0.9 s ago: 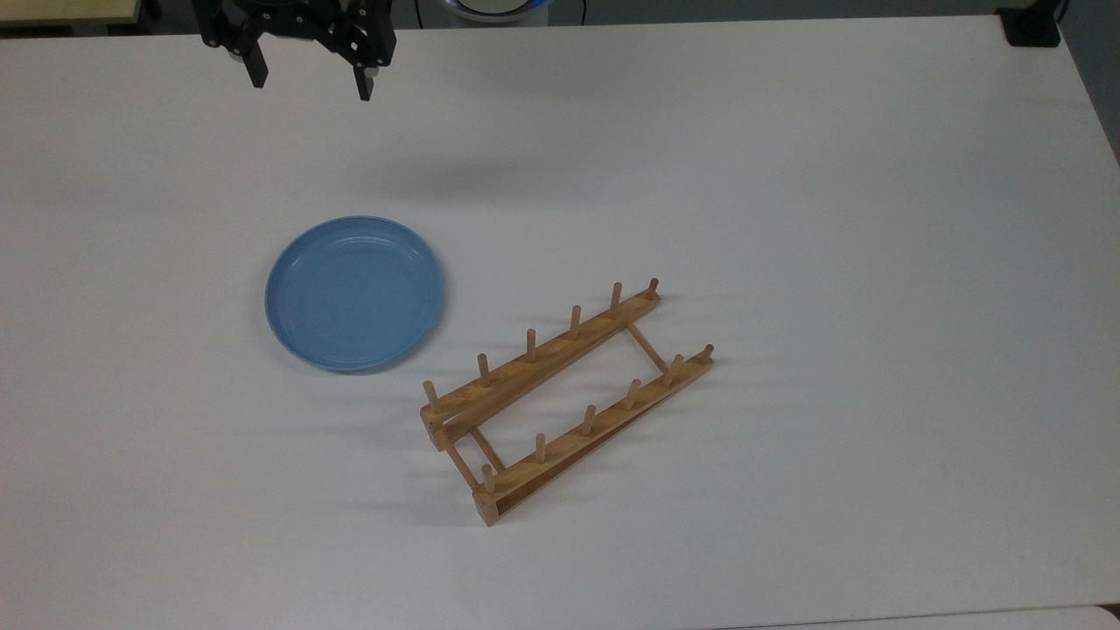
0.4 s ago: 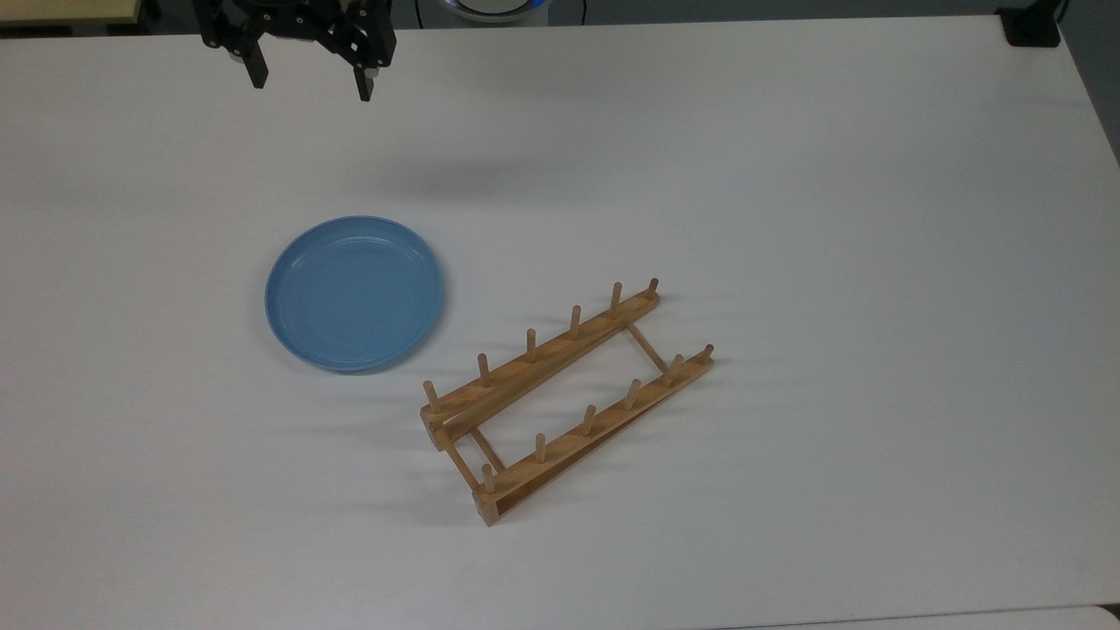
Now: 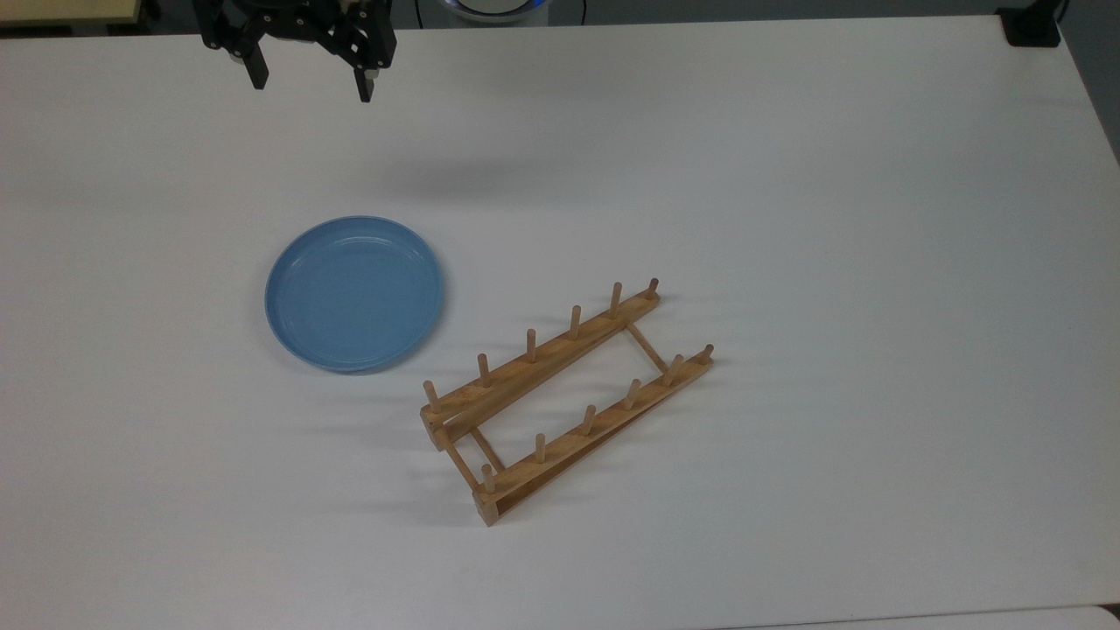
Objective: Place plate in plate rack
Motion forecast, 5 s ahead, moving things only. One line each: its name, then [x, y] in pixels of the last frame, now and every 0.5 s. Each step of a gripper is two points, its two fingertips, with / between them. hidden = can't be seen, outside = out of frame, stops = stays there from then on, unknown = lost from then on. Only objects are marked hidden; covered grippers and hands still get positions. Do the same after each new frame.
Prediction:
blue plate: [353, 294] [353, 294] [353, 294] [353, 294] [353, 294] [353, 294] [355, 296] [365, 311] [356, 315] [283, 321] [245, 303]
gripper: [267, 83]/[364, 95] [269, 88]/[365, 100] [274, 110]/[368, 122] [258, 177]/[346, 191] [209, 238]/[284, 253] [224, 273]/[280, 282] [259, 295]/[295, 300] [281, 301]/[295, 303] [272, 302]/[278, 303] [192, 293]/[196, 294] [119, 261]/[125, 262]

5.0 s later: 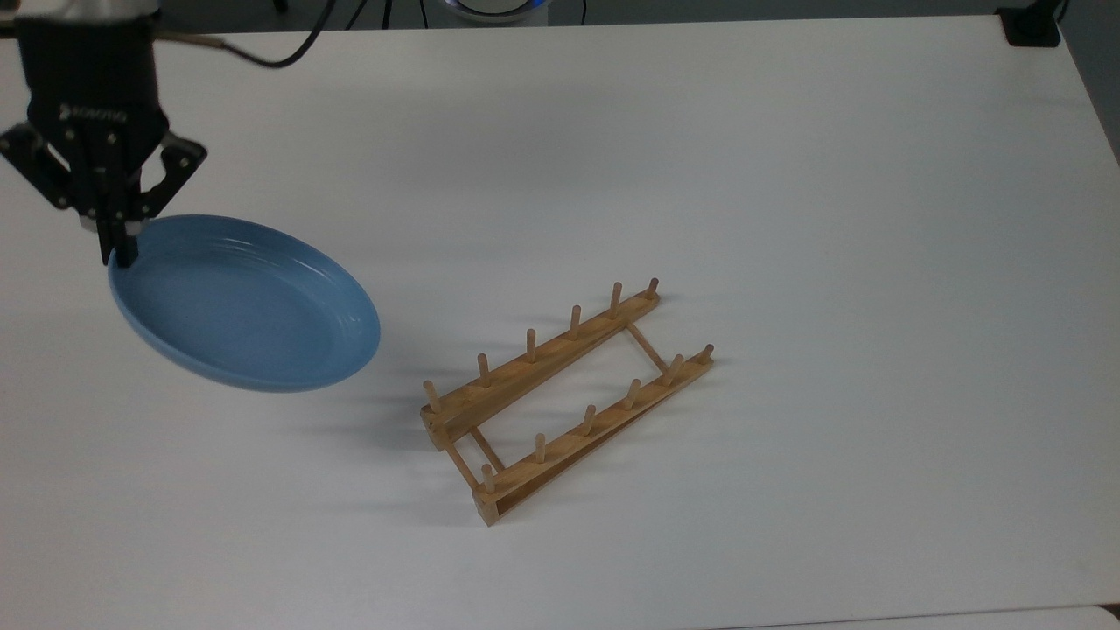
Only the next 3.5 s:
blue plate: [243, 303] [358, 304] [454, 332] [490, 368] [490, 395] [497, 403] stops
wooden plate rack: [560, 399] [560, 399] [560, 399] [542, 407] [529, 413] stops
gripper: [119, 262]/[125, 263] [223, 257]/[231, 258] [355, 282]/[361, 283] [421, 348]/[426, 349] [428, 358]/[437, 359] [412, 345]/[491, 360] [470, 276]/[573, 301] [434, 106]/[531, 127]

